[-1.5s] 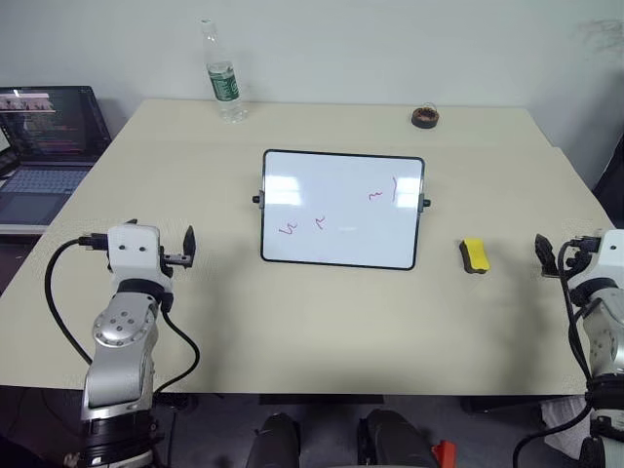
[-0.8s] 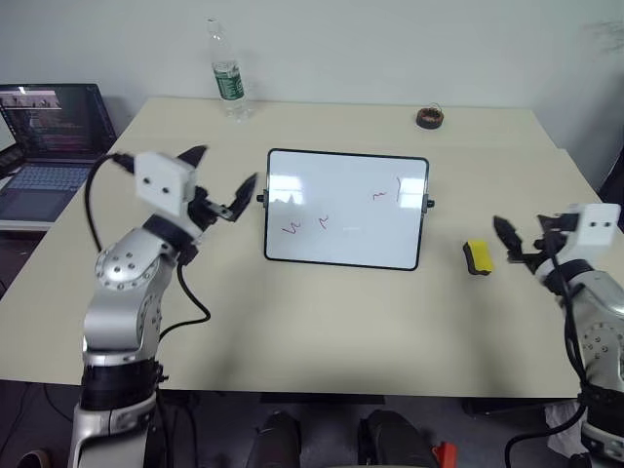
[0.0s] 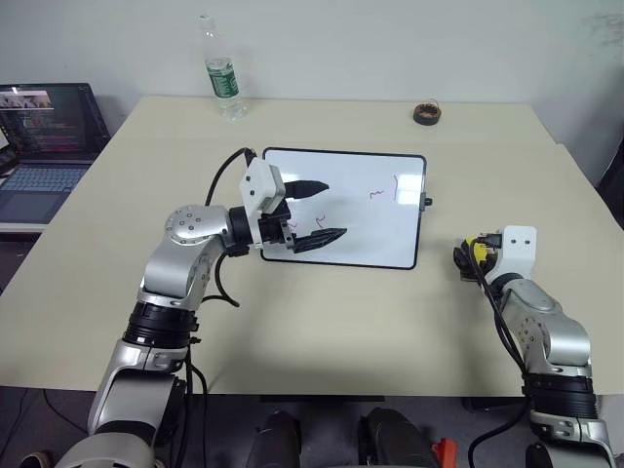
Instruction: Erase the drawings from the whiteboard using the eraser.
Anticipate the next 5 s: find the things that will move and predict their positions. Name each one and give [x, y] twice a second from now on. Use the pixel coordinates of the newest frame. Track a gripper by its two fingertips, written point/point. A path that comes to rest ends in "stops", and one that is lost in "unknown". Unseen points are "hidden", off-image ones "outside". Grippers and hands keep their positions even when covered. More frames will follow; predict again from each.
yellow and black eraser: [475, 255] [446, 224] [416, 192] [392, 182] [372, 202] [377, 197] [377, 215] [400, 203] [400, 224] [394, 243] [364, 242]
left gripper: [329, 186]/[347, 230] [313, 189]/[337, 229] [298, 192]/[326, 227] [292, 196]/[323, 229] [297, 199]/[327, 233] [299, 202]/[328, 236] [299, 202]/[328, 236] [300, 201]/[330, 235] [269, 212]/[303, 239] [226, 228]/[265, 248] [231, 228]/[269, 250]
right gripper: [455, 250]/[492, 248] [429, 219]/[460, 216] [402, 188]/[428, 184] [378, 180]/[401, 174] [358, 201]/[379, 193] [364, 198]/[384, 188] [366, 216]/[384, 206] [388, 204]/[407, 194] [383, 223]/[404, 213] [371, 240]/[392, 229] [346, 242]/[361, 229]

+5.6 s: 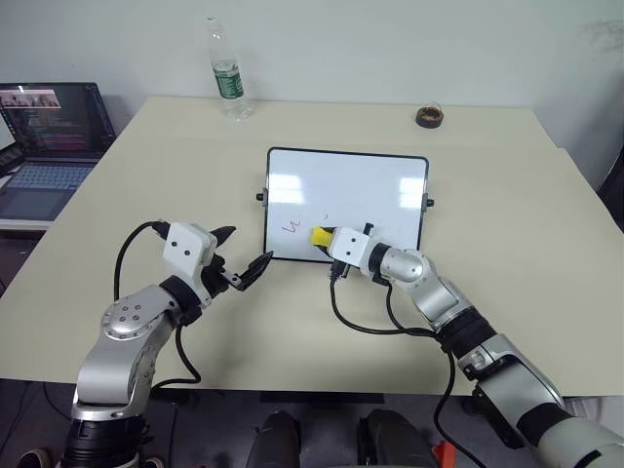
yellow and black eraser: [328, 240] [335, 235] [355, 249] [383, 272] [369, 272] [346, 262] [314, 241] [290, 225] [299, 232] [305, 235] [304, 221]
left gripper: [236, 227]/[273, 252] [232, 233]/[269, 256] [223, 233]/[261, 255] [211, 229]/[249, 251] [207, 236]/[245, 257] [213, 239]/[248, 262] [222, 245]/[254, 270] [230, 249]/[261, 276] [236, 245]/[267, 273] stops
right gripper: [315, 245]/[323, 228] [321, 239]/[333, 223] [336, 250]/[353, 236] [359, 270]/[380, 258] [345, 273]/[366, 258] [325, 266]/[342, 249] [298, 247]/[308, 229] [278, 233]/[284, 214] [287, 238]/[294, 221] [294, 243]/[299, 224] [292, 227]/[300, 210]

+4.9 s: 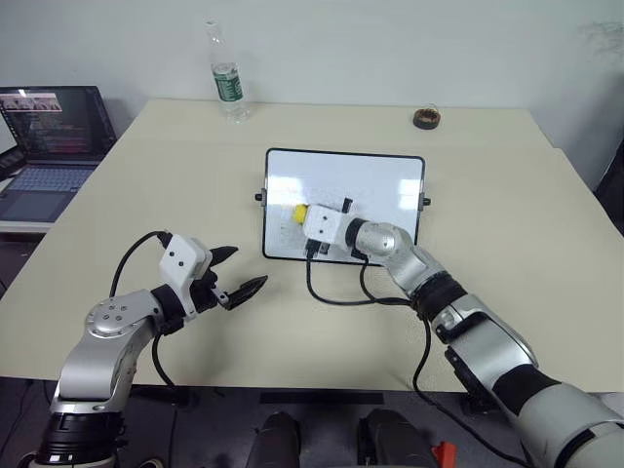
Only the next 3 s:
yellow and black eraser: [309, 217] [288, 235] [310, 242] [382, 242] [450, 244] [488, 250] [481, 256]
left gripper: [239, 249]/[268, 276] [240, 249]/[269, 276] [262, 244]/[288, 275] [319, 232]/[337, 271] [379, 223]/[388, 269] [402, 223]/[410, 270] [342, 190]/[367, 229]
right gripper: [297, 223]/[306, 206] [277, 241]/[282, 223] [298, 247]/[305, 231] [366, 239]/[383, 230] [435, 236]/[459, 233] [475, 240]/[504, 237] [472, 220]/[518, 218]

